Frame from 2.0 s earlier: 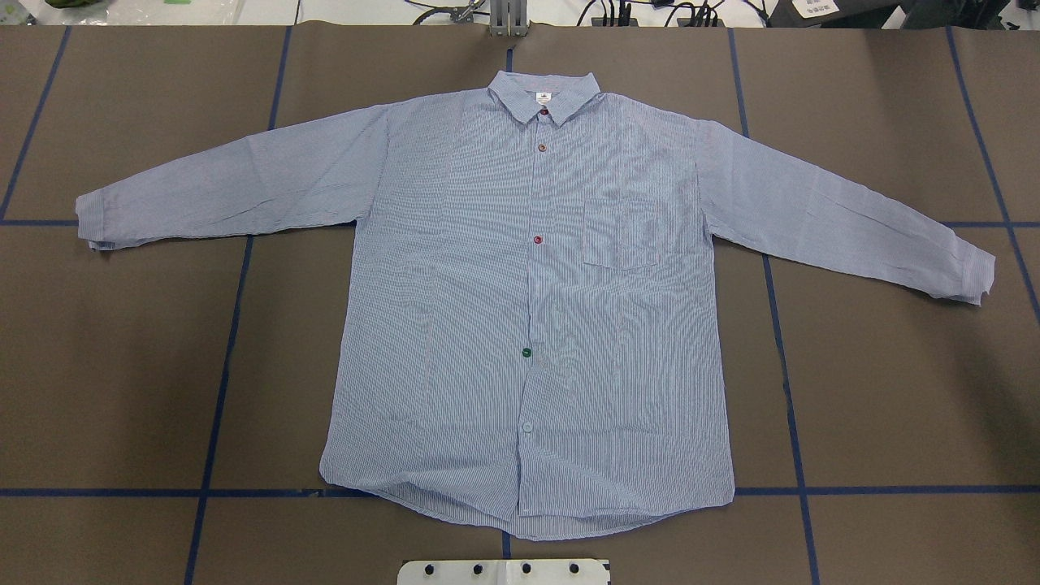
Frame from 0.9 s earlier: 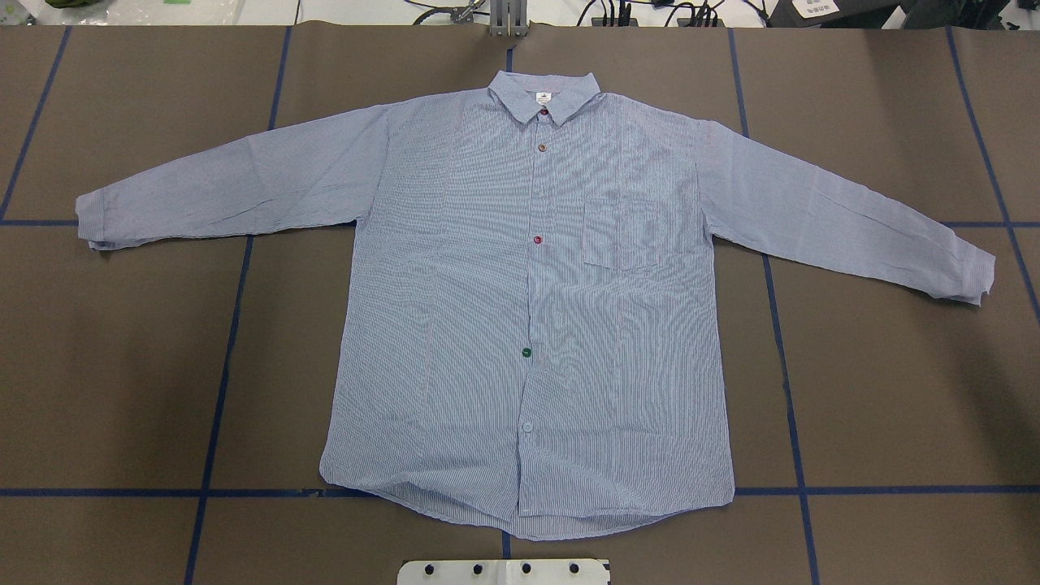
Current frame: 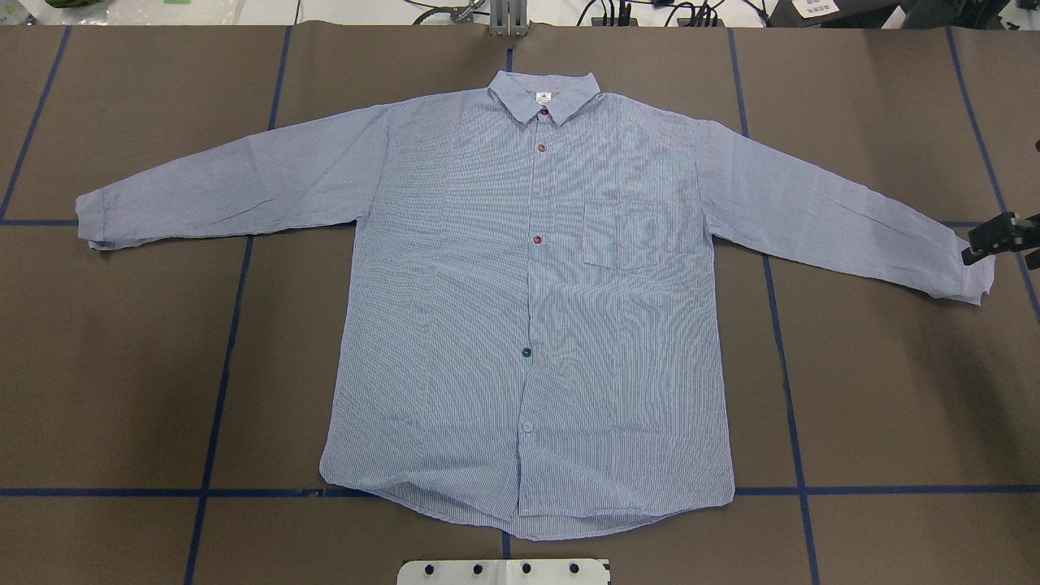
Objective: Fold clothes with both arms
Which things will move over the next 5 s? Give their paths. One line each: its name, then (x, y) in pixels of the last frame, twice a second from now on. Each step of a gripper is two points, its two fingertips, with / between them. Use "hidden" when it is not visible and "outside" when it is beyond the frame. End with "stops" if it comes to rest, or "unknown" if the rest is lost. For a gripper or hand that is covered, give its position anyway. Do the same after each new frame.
light blue striped shirt: (535, 296) (535, 296) (535, 296) (535, 296) (535, 296) (535, 296) (530, 296) (516, 298) (504, 302) stops
robot's right gripper: (965, 260)/(1024, 265) (959, 273)/(1010, 285) (962, 277)/(1010, 293) (964, 283)/(1004, 297) (964, 287)/(996, 298) (976, 292)/(978, 293) (920, 241)/(921, 242) (754, 169)/(755, 169) (592, 129)/(592, 129) (485, 143)/(486, 143) (457, 158)/(457, 158)

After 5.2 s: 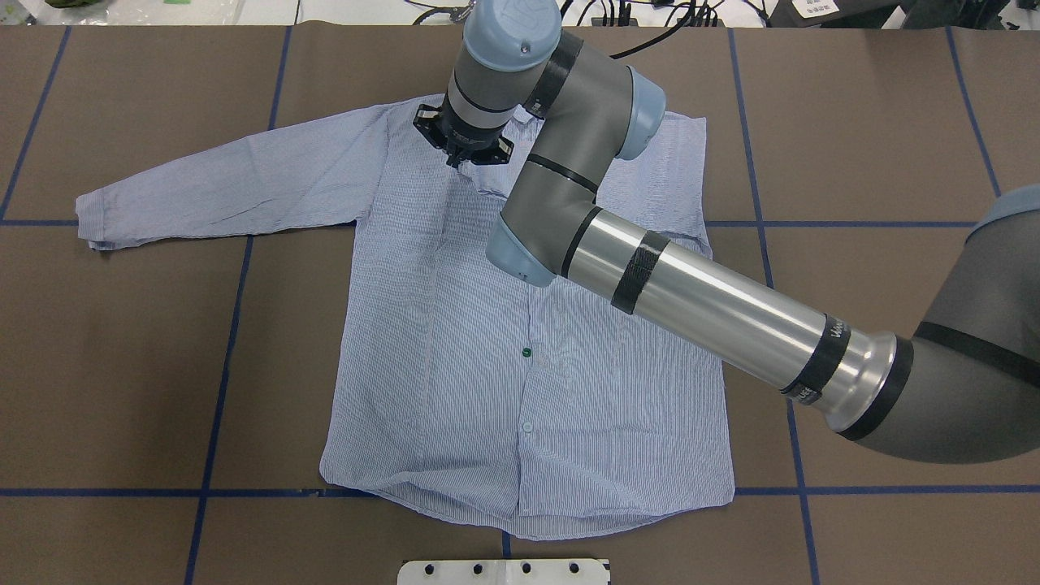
light blue striped shirt: (499, 304) (499, 304) (499, 304) (499, 304) (499, 304) (499, 304) (499, 304) (500, 304) (511, 308) (523, 312) (532, 315)
robot's left gripper: outside outside outside outside outside/(34, 206) (40, 234)/(78, 227) (68, 236)/(96, 231) (88, 236)/(91, 235) (130, 188)/(130, 188) (317, 136)/(317, 135) (545, 143)/(546, 143)
robot's right gripper: (453, 160)/(454, 161) (445, 166)/(447, 167) (396, 164)/(435, 180) (459, 162)/(515, 190) (542, 155)/(596, 185) (563, 157)/(616, 186) (569, 160)/(622, 187) (569, 161)/(623, 188) (603, 151)/(656, 178) (729, 138)/(783, 158) (773, 144)/(827, 162)

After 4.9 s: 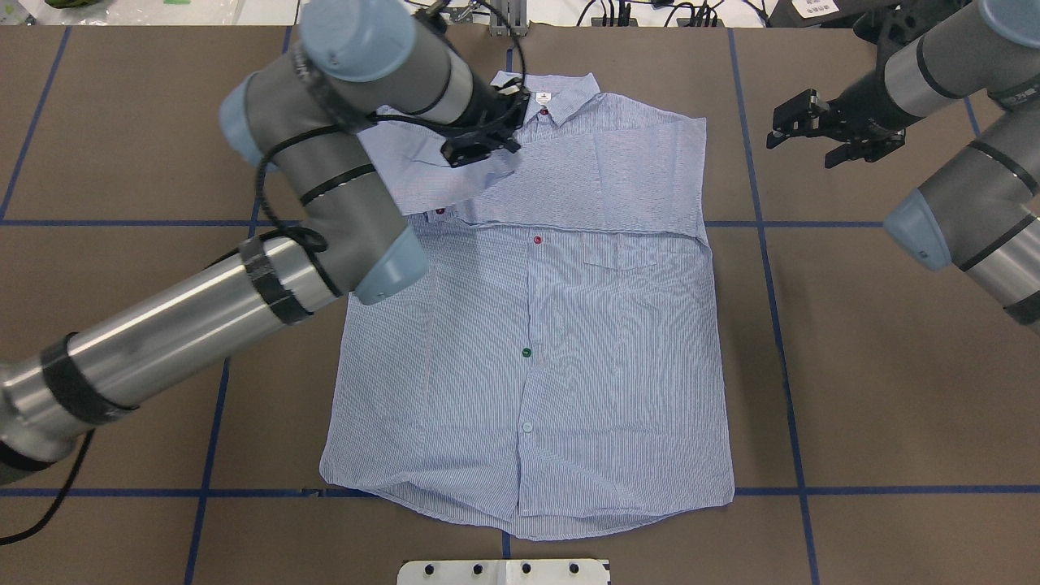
robot's left gripper: (501, 148)/(501, 148) (612, 163)/(613, 163) (617, 189)/(656, 157) (534, 226)/(590, 185) (437, 256)/(495, 227) (416, 263)/(474, 235) (415, 264)/(471, 235) (414, 264)/(471, 235) (409, 267)/(465, 238) (380, 331)/(435, 301) (343, 430)/(400, 406)
robot's right gripper: (769, 143)/(823, 160) (776, 146)/(830, 163) (792, 163)/(845, 181) (754, 238)/(809, 263) (723, 382)/(776, 417) (709, 454)/(760, 492) (707, 475)/(755, 511) (709, 481)/(746, 509) (720, 491)/(726, 496) stops

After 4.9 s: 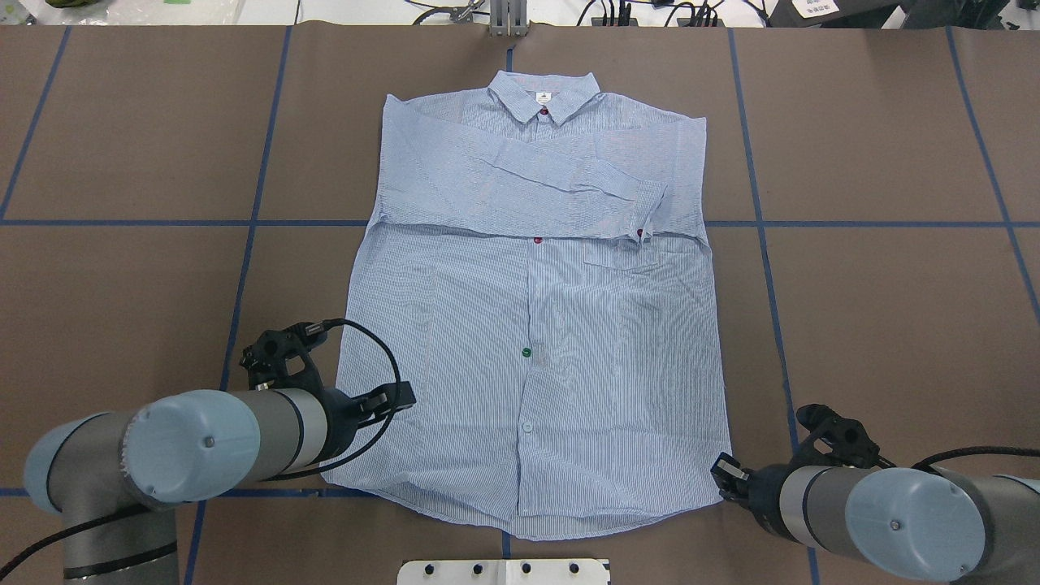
robot's left gripper: (354, 415)/(412, 389) (316, 456)/(369, 435) (311, 466)/(355, 448) (318, 471)/(351, 457) (315, 471)/(349, 457) (319, 469)/(344, 459) (332, 464)/(333, 464) (331, 465)/(331, 464) (312, 473)/(313, 473) (322, 487)/(322, 487) (333, 476)/(333, 476)
robot's right gripper: (725, 489)/(726, 490) (732, 489)/(733, 489) (731, 488)/(731, 489) (729, 487)/(730, 488) (730, 487)/(730, 487) (731, 487)/(731, 488) (731, 487)/(732, 487) (734, 486)/(735, 487) (760, 493)/(761, 494) (759, 494)/(760, 495) (769, 466)/(770, 466)

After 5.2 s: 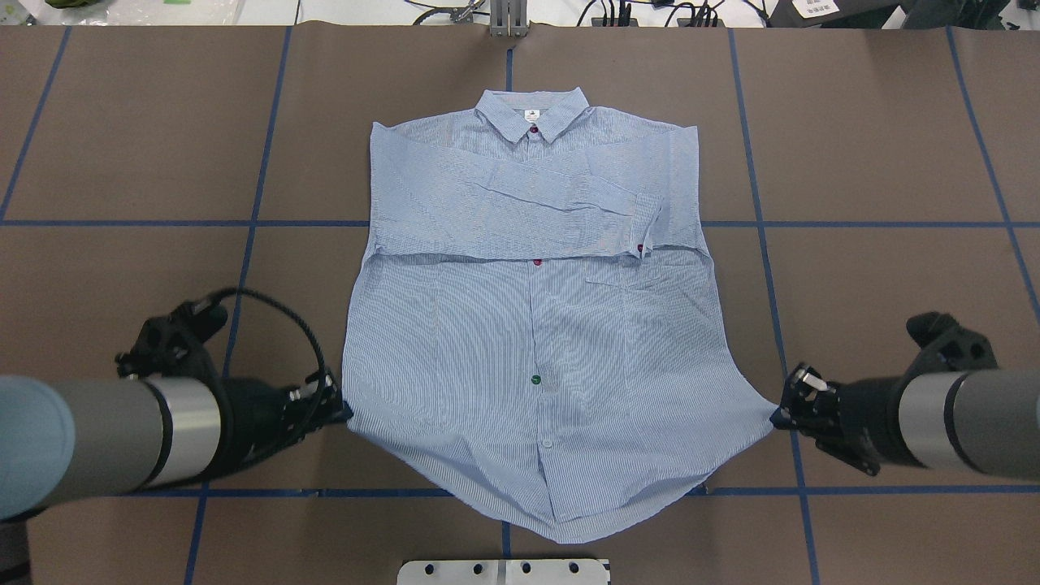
light blue striped shirt: (540, 310) (540, 240) (535, 226) (531, 212) (530, 206) (530, 202) stops
robot's left gripper: (342, 435)/(343, 434) (351, 253)/(351, 253) (307, 157)/(308, 157) (326, 124)/(327, 123) (340, 96)/(340, 96) (359, 88)/(359, 88) (356, 97)/(362, 93) (349, 99)/(378, 80) (349, 95)/(385, 72) stops
robot's right gripper: (774, 426)/(775, 427) (767, 290)/(768, 291) (760, 186)/(761, 187) (729, 137)/(730, 138) (713, 127)/(714, 127) (703, 125)/(703, 126) (702, 127)/(703, 128) (704, 127)/(705, 128) (713, 127)/(714, 128) (716, 127)/(718, 129) (708, 116)/(746, 146)

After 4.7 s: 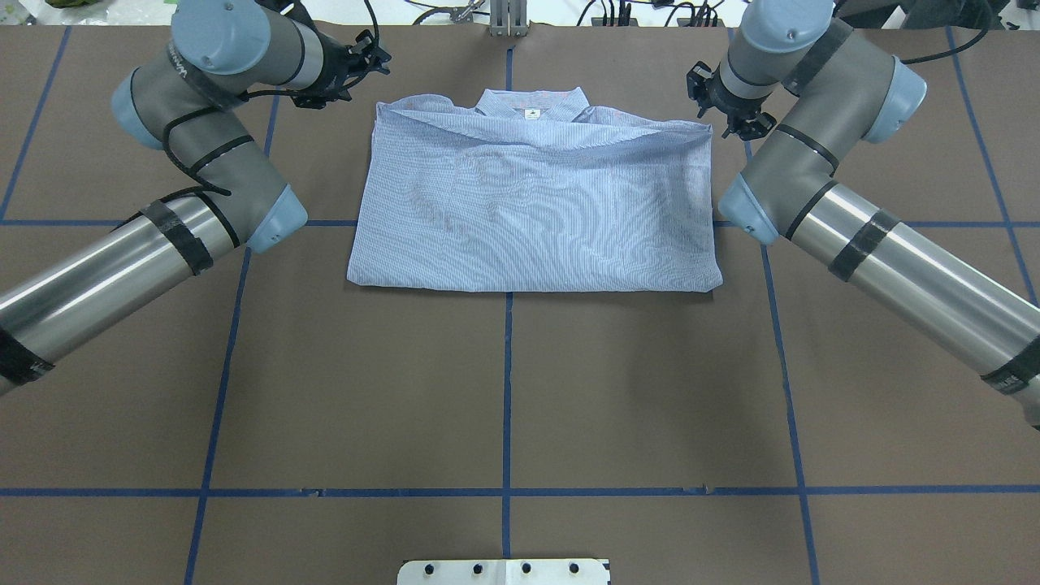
light blue striped shirt: (536, 200) (536, 200) (536, 200) (536, 200) (536, 200) (535, 200) (545, 213) (582, 269) (626, 358) (639, 403) (639, 403)
robot's left gripper: (349, 94)/(384, 70) (338, 96)/(374, 72) (335, 97)/(371, 73) (330, 99)/(366, 75) (325, 102)/(360, 78) (319, 106)/(355, 83) (316, 108)/(351, 85) (318, 121)/(354, 97) (343, 201)/(378, 173) (381, 311)/(416, 280) (410, 361)/(445, 331)
robot's right gripper: (707, 117)/(726, 132) (718, 143)/(763, 181) (704, 224)/(745, 269) (692, 260)/(730, 301) (692, 265)/(727, 302) (702, 271)/(713, 283) (711, 273)/(711, 274) (734, 421)/(735, 422) outside (694, 421)/(752, 475) (709, 275)/(761, 326)

